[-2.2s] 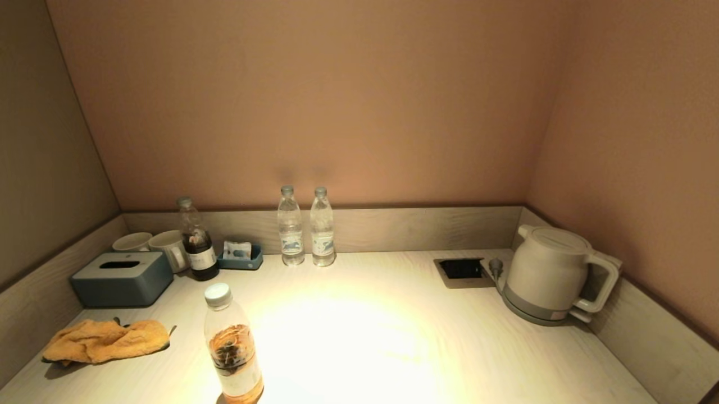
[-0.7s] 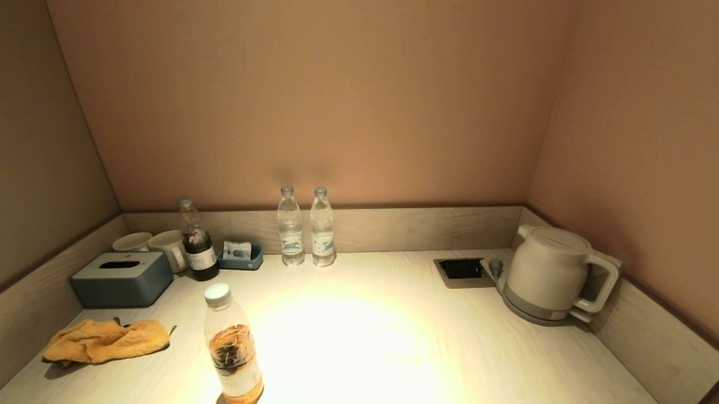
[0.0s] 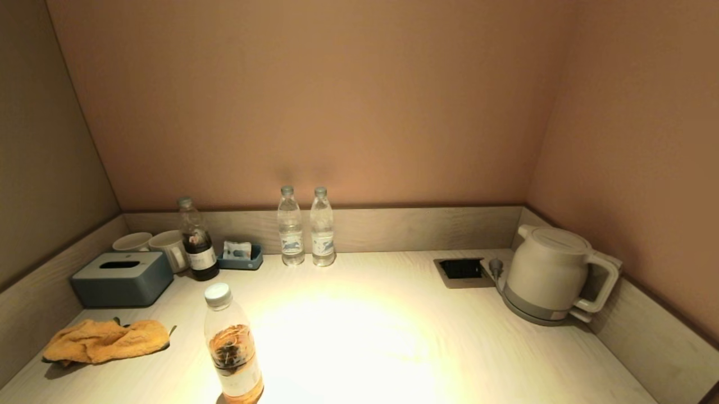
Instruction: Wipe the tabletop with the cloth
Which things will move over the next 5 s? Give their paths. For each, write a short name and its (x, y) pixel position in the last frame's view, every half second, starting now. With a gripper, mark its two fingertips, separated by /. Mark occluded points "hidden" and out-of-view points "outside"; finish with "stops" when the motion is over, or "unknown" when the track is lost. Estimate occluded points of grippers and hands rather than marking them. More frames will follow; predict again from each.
robot's left gripper: outside outside outside outside outside outside outside outside outside outside (51, 302)/(53, 302)

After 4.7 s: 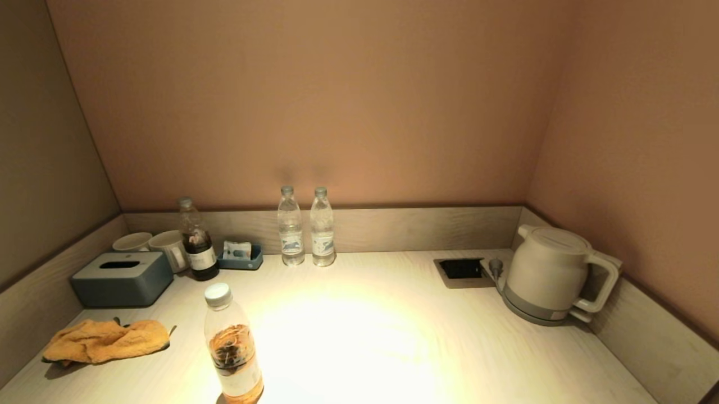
bottle of amber tea with white cap: (233, 348) (233, 348) (233, 348) (233, 348) (233, 348) (233, 348) (233, 345) (224, 336) (207, 258) (208, 216) (223, 221)
robot's left gripper: outside (106, 285)/(108, 284) (165, 316)/(166, 316) (184, 325)/(194, 335) (207, 317)/(229, 341) (232, 306)/(259, 335) (248, 318)/(270, 336) (241, 311)/(258, 325) (215, 245)/(238, 253) (205, 192)/(230, 192) (226, 204)/(248, 204)

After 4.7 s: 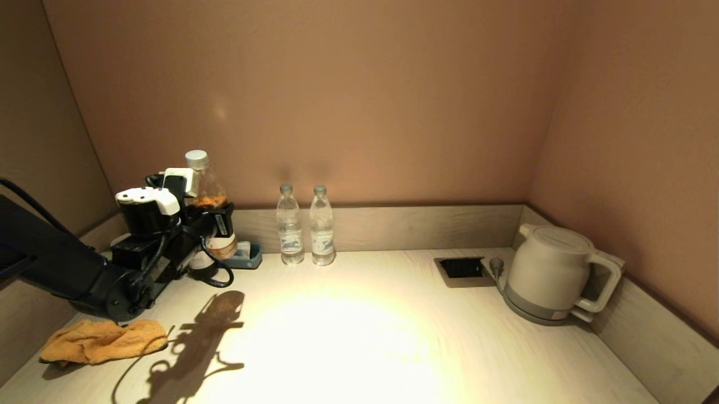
bottle of amber tea with white cap: (211, 209) (229, 228) (246, 247) (252, 249) (256, 248) (260, 250) (263, 252) stops
robot's left gripper: (209, 194)/(234, 194) (233, 211)/(254, 212) (244, 227)/(264, 228) (251, 232)/(271, 232) (253, 230)/(273, 230) (259, 233)/(279, 232) (262, 238)/(281, 238) (260, 239)/(282, 238) (253, 234)/(286, 233) (244, 222)/(284, 219) (222, 165)/(254, 163)

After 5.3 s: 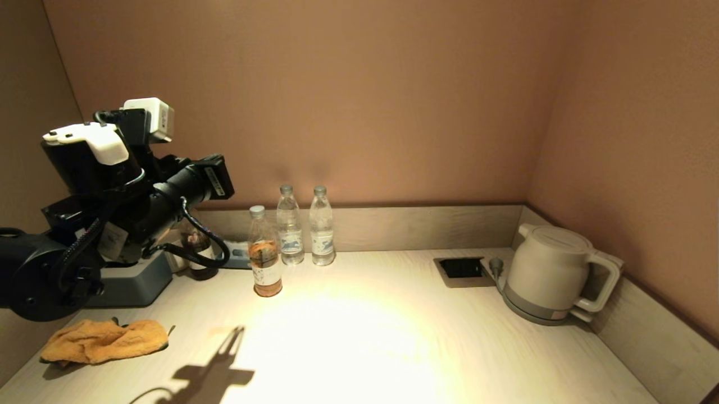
orange cloth: (107, 341) (107, 341) (107, 341) (107, 341) (107, 341) (107, 341) (107, 341) (107, 342) (104, 341) (100, 332) (110, 292)
robot's left gripper: (221, 146)/(222, 146) (101, 156)/(103, 156) (58, 265)/(60, 264) (76, 296)/(78, 296) (82, 312)/(107, 304) (87, 317)/(133, 301) (75, 327)/(131, 307) (86, 330)/(122, 317) (100, 316)/(103, 315) (97, 300)/(100, 299) (101, 215)/(104, 214)

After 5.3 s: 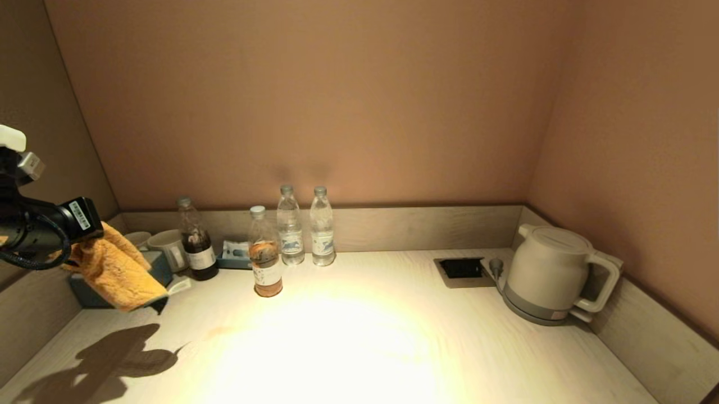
orange cloth: (116, 269) (139, 306) (154, 330) (169, 330) (186, 328) (193, 332) (197, 336) (205, 335) (216, 333) (227, 330) (242, 330)
robot's left gripper: (107, 222)/(110, 220) (131, 268)/(134, 267) (150, 292)/(152, 291) (172, 290)/(174, 289) (209, 291)/(212, 291) (220, 305)/(222, 304) (221, 311)/(223, 310) (224, 316)/(226, 315) (237, 312)/(240, 311) (257, 306)/(259, 306) (272, 307)/(274, 307)

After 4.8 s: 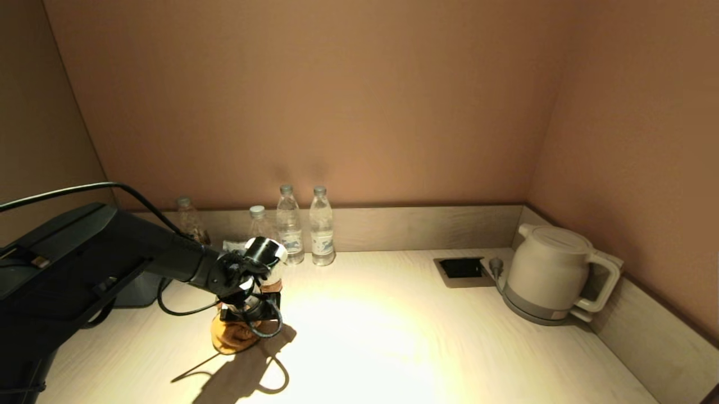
orange cloth: (237, 330) (251, 331) (268, 332) (282, 331) (296, 332) (312, 333) (333, 337) (355, 340) (376, 346) (396, 360) (412, 378)
robot's left gripper: (266, 306)/(268, 306) (280, 308)/(282, 308) (299, 307)/(301, 307) (314, 310)/(316, 310) (332, 312)/(334, 313) (350, 311)/(352, 311) (373, 309)/(375, 309) (396, 309)/(398, 310) (424, 321)/(426, 323) (442, 333)/(445, 335) (468, 345)/(470, 346)

